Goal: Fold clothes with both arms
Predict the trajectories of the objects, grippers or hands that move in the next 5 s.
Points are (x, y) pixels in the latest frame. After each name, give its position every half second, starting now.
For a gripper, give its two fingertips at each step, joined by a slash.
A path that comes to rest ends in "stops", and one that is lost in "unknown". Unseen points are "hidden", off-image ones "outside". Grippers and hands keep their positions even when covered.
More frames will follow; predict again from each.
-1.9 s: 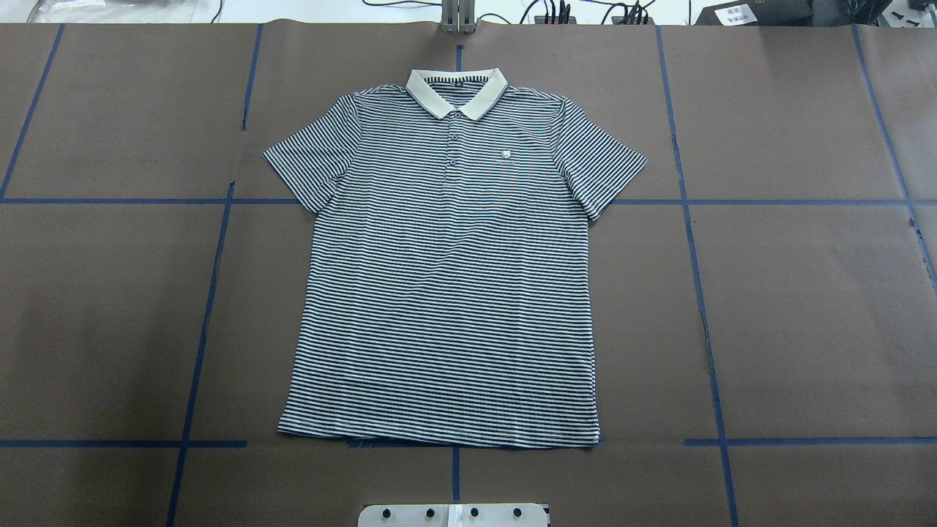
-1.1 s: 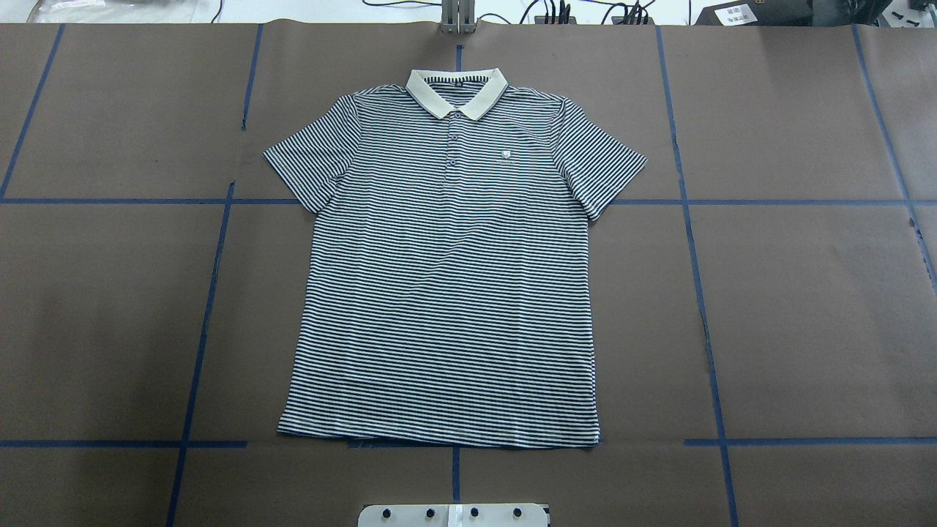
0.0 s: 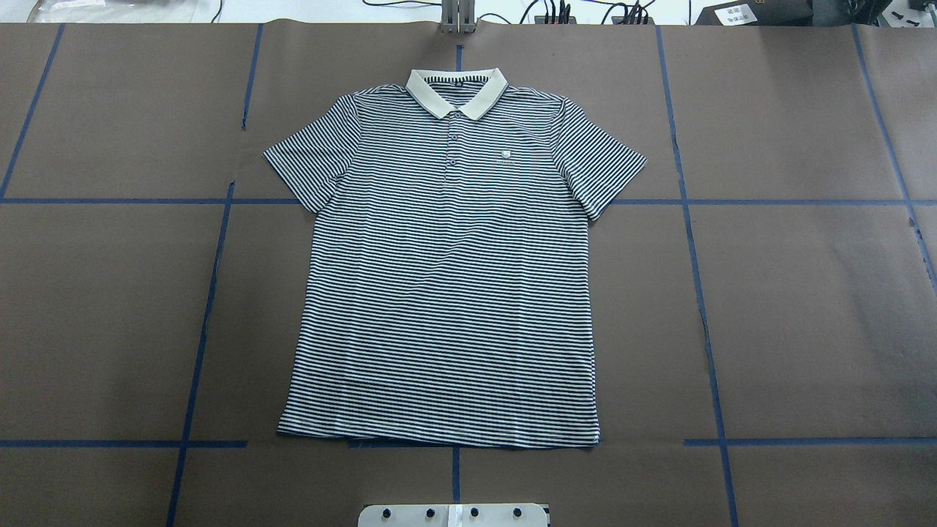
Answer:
robot's right gripper: outside (833, 57)/(884, 54) (691, 83)/(739, 89) (624, 114)/(661, 121) (620, 135)/(651, 141) (622, 148)/(651, 153) (623, 152)/(651, 156) (624, 155)/(647, 158) (626, 152)/(626, 152) (572, 132)/(573, 132) (513, 123)/(513, 123)

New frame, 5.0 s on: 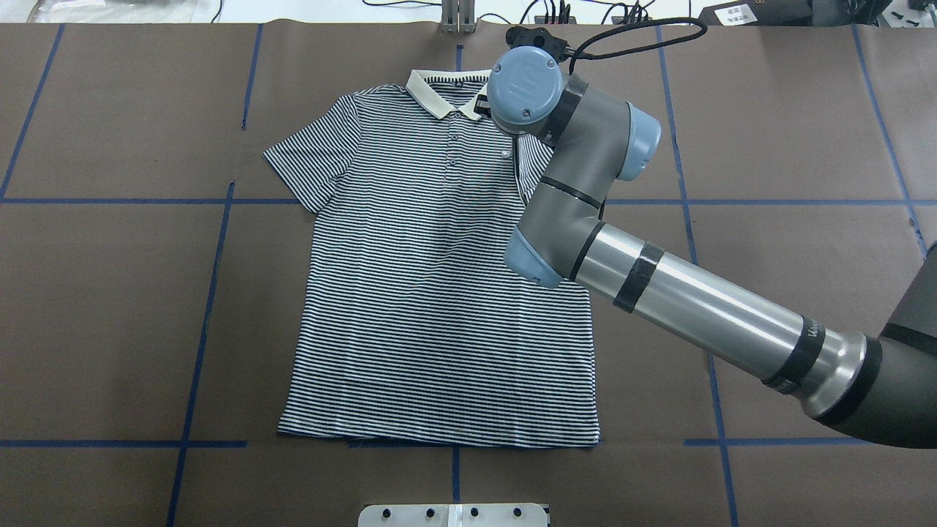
robot's left gripper: outside outside outside/(7, 58) (112, 64)/(161, 79) (218, 107)/(255, 108) (247, 127)/(280, 128) (256, 138)/(286, 139) (260, 144)/(287, 145) (264, 149)/(290, 151) (280, 152)/(282, 152) (309, 138)/(310, 139)
robot's right gripper: (513, 123)/(513, 123) (491, 126)/(499, 128) (495, 95)/(541, 99) (616, 51)/(670, 50) (701, 57)/(754, 54) (707, 60)/(760, 57) (709, 62)/(762, 59) stops

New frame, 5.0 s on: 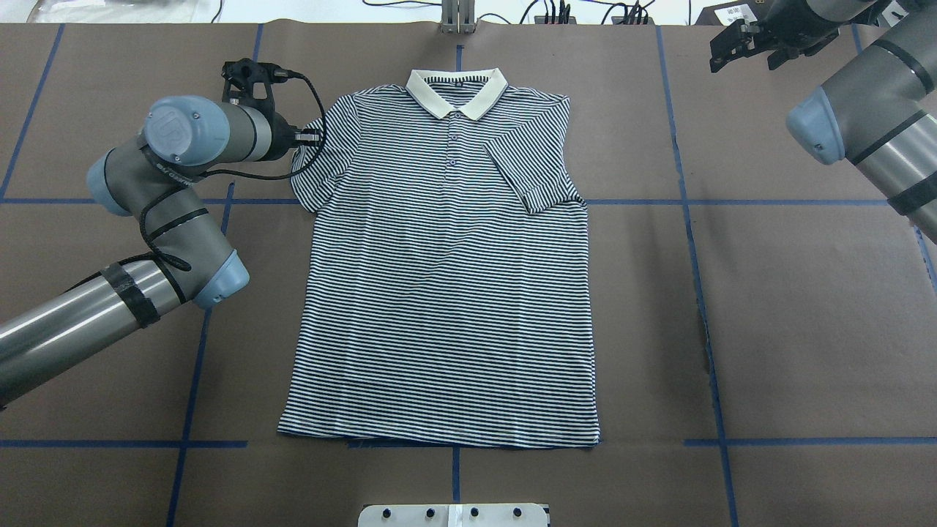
robot's left gripper: (309, 138)/(310, 139) (373, 134)/(374, 134) (379, 134)/(396, 134) (367, 140)/(420, 144) (343, 200)/(396, 207) (306, 316)/(359, 322) (289, 380)/(329, 382) (283, 406)/(319, 407) (279, 410)/(313, 412) (281, 414)/(311, 415) (286, 419)/(309, 421)
robot's right gripper: (713, 67)/(767, 64) (713, 68)/(766, 65) (710, 69)/(763, 66) (674, 95)/(727, 95) (600, 214)/(655, 224) (555, 358)/(602, 370) (551, 404)/(601, 415) stops

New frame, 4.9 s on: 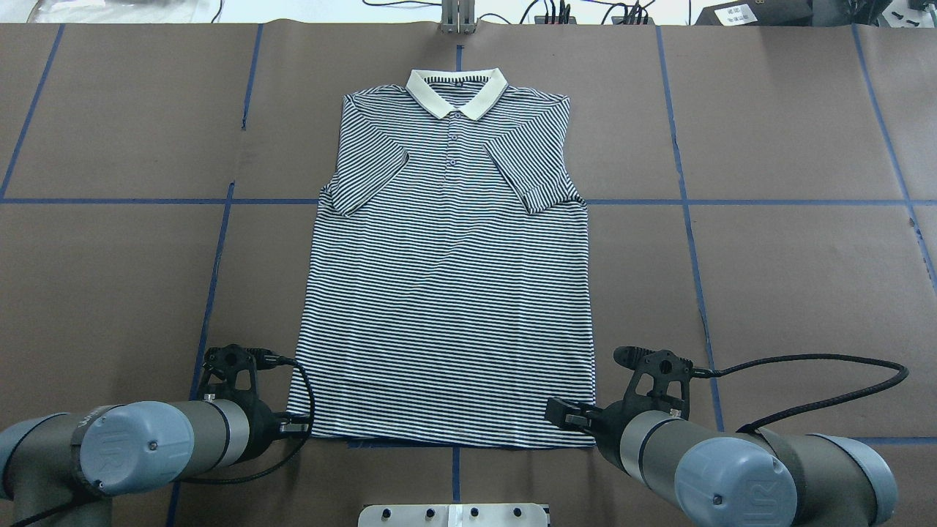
striped polo shirt: (449, 271) (449, 271) (449, 271) (449, 271) (449, 271) (454, 290) (465, 325) (464, 297) (460, 255) (460, 244) (460, 242)
robot's left gripper: (285, 418)/(310, 419) (297, 421)/(300, 421) (302, 422)/(305, 422) (304, 423)/(306, 423) (304, 423)/(307, 423) (305, 429)/(307, 430) (282, 432)/(285, 432) (286, 344)/(289, 345) (306, 222)/(308, 223) (316, 172)/(318, 172) (321, 162)/(323, 163)
robot's right gripper: (556, 404)/(607, 415) (557, 404)/(607, 415) (570, 414)/(610, 423) (574, 425)/(611, 435) (587, 429)/(588, 429) (598, 417)/(599, 417) (666, 450)/(667, 451) (638, 363)/(639, 363) (615, 210)/(617, 210) (590, 157)/(591, 157) (584, 151)/(585, 151)

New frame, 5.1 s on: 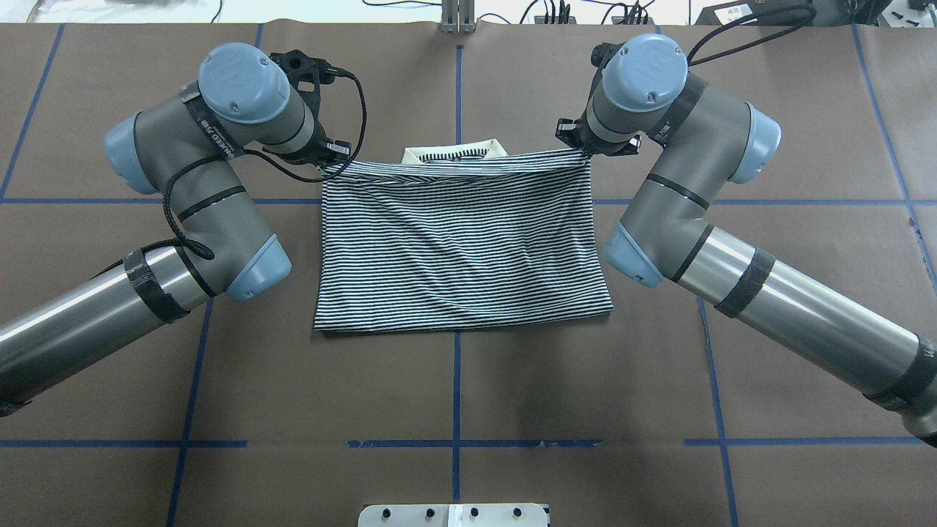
striped polo shirt: (460, 242) (460, 244) (460, 244) (460, 244) (460, 244) (460, 244) (460, 244) (460, 244) (460, 244) (452, 244) (426, 233)
robot's left gripper: (323, 162)/(325, 163) (324, 165)/(327, 165) (298, 160)/(342, 170) (281, 195)/(332, 206) (305, 261)/(337, 262) (316, 287)/(344, 287) (314, 298)/(341, 299) (319, 306)/(346, 307) (333, 310)/(337, 310) (318, 305)/(319, 305) (275, 226)/(276, 226)
robot's right gripper: (586, 152)/(587, 152) (587, 157)/(590, 157) (573, 144)/(617, 149) (609, 131)/(661, 132) (617, 130)/(668, 131) stops

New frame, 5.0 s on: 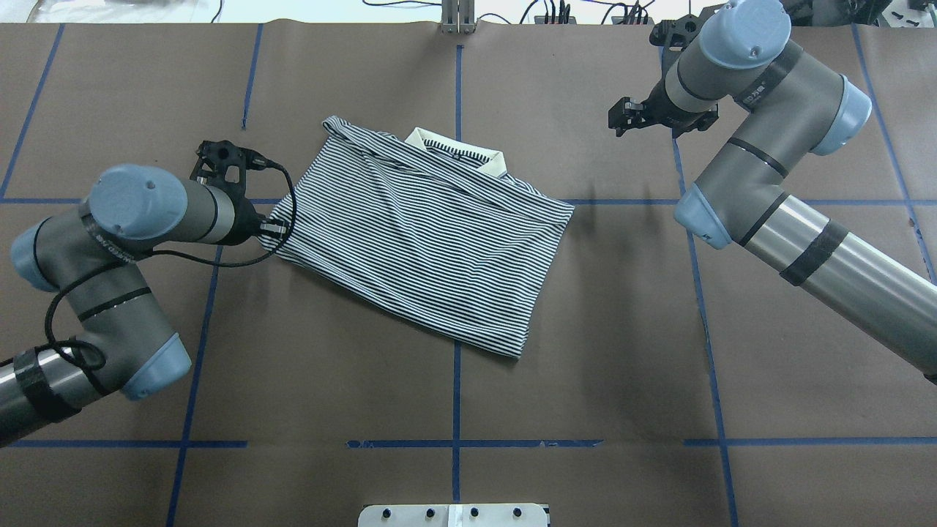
striped polo shirt: (426, 233) (394, 205) (377, 191) (373, 187) (373, 187) (373, 187) (373, 187) (373, 187) (373, 187) (401, 195) (427, 205)
robot's left gripper: (275, 226)/(276, 226) (265, 129)/(266, 129) (269, 93)/(270, 93) (236, 76)/(276, 89) (225, 76)/(271, 93) stops
robot's right gripper: (619, 132)/(671, 133) (619, 131)/(671, 132) (617, 116)/(669, 118) (581, 124)/(631, 127) (501, 111)/(540, 127) (467, 132)/(499, 152) (462, 150)/(490, 169) (463, 159)/(486, 174) (473, 167)/(475, 169) (500, 182)/(502, 183) (539, 235)/(541, 236)

